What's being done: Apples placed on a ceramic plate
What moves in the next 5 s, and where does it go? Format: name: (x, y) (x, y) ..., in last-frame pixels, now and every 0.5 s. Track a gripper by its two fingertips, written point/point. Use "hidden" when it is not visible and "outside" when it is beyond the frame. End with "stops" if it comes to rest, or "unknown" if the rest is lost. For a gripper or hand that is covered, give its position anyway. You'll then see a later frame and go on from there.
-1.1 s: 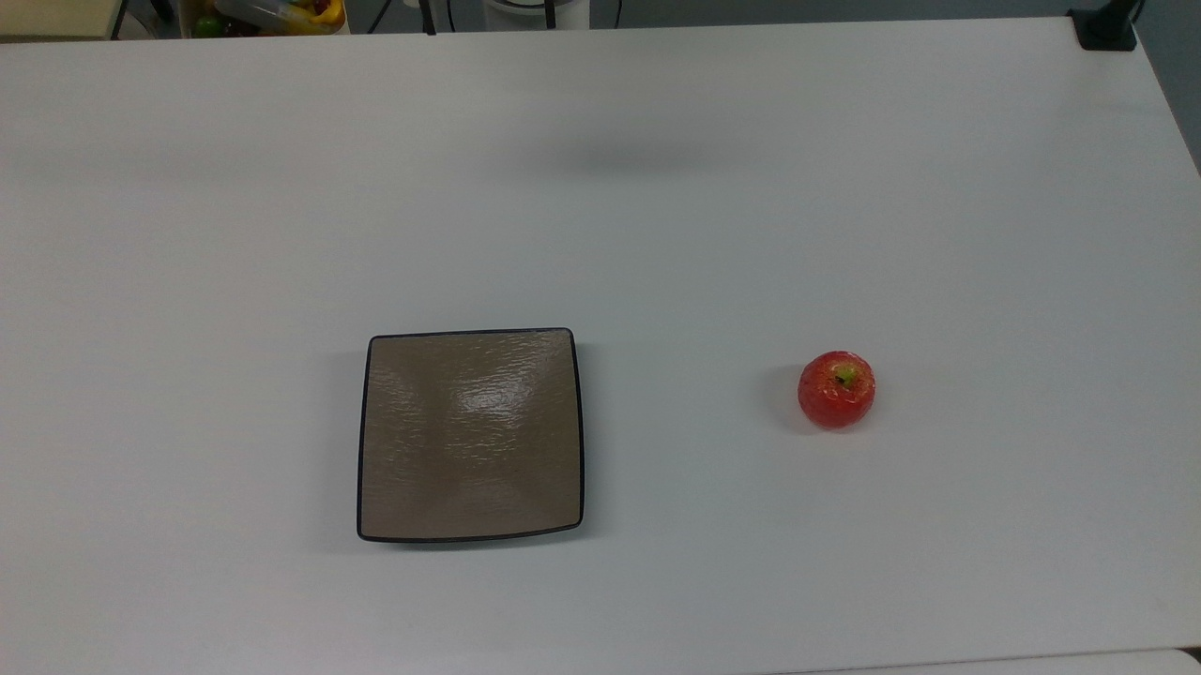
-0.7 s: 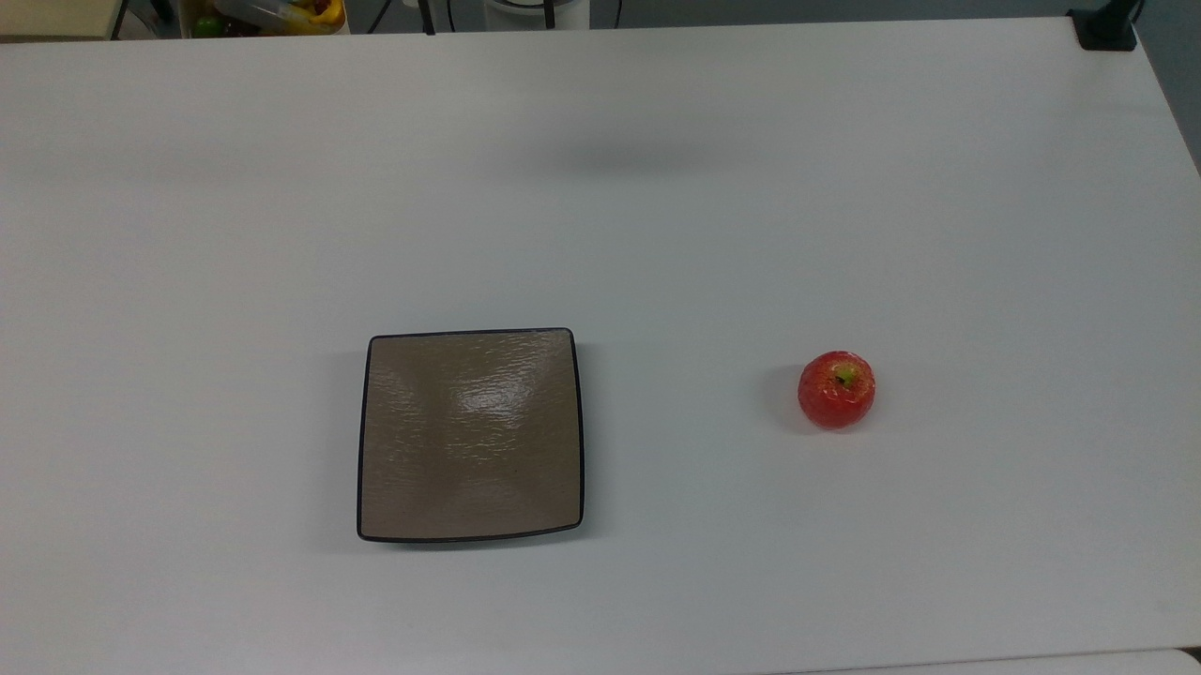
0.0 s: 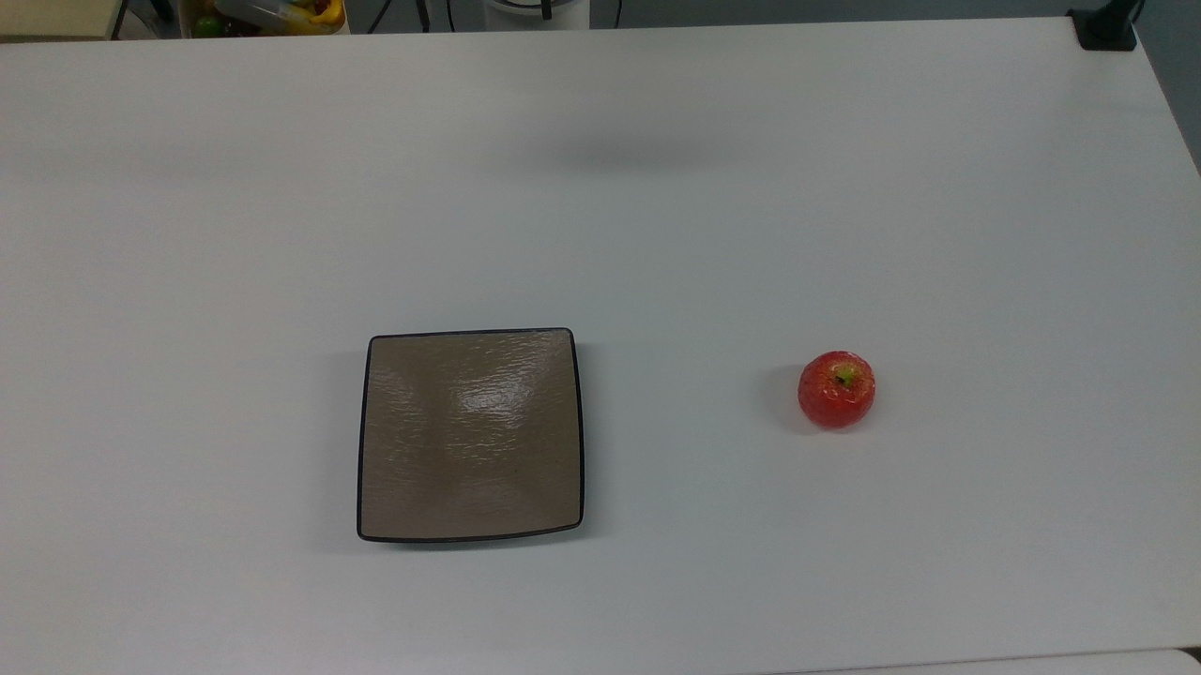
gripper: (430, 21)/(539, 15) (444, 21)/(553, 8) (552, 64)/(669, 34) (735, 182)/(846, 144) (808, 299)/(907, 274) (814, 370)/(903, 351) (813, 400)/(896, 381) (806, 406)/(886, 387) (808, 404)/(887, 386) (817, 408)/(874, 395) (825, 397)/(887, 384)

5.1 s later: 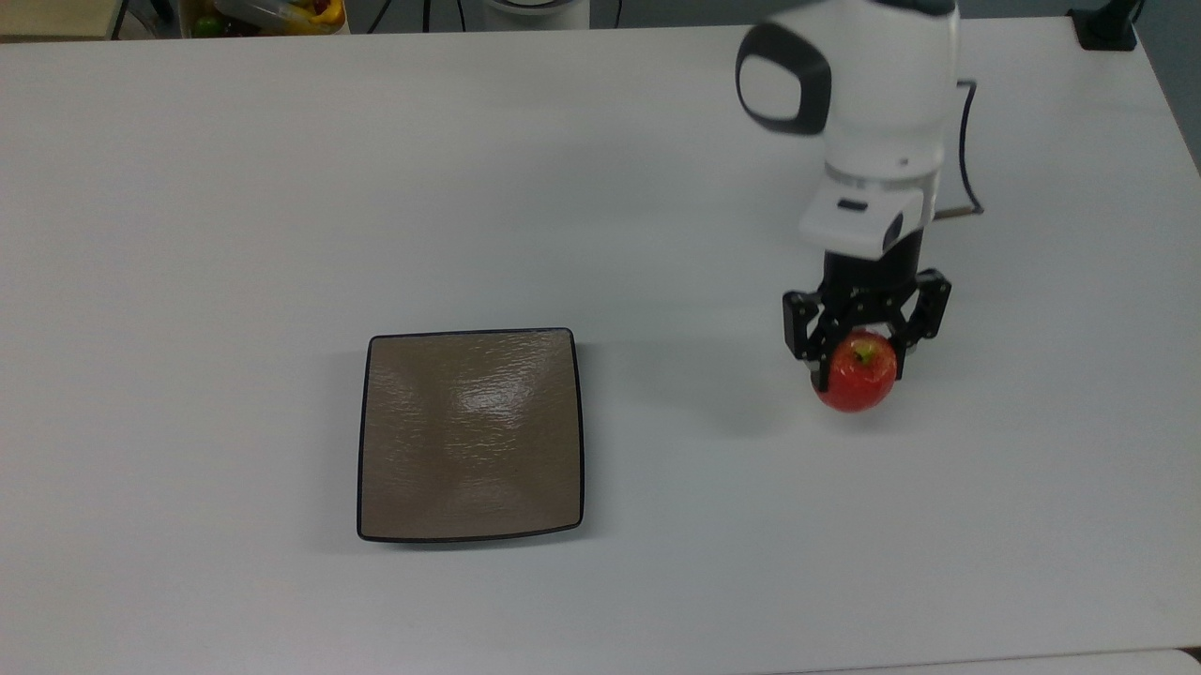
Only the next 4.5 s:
red apple: (856, 371) (785, 251) (592, 254) (506, 340) (494, 411) (484, 433) stops
gripper: (826, 390)/(890, 378) (756, 271)/(833, 254) (546, 272)/(624, 254) (472, 359)/(545, 344) (460, 431)/(527, 420) (452, 452)/(519, 441) (431, 445)/(524, 431) (378, 303)/(491, 301) (408, 27)/(514, 38) outside

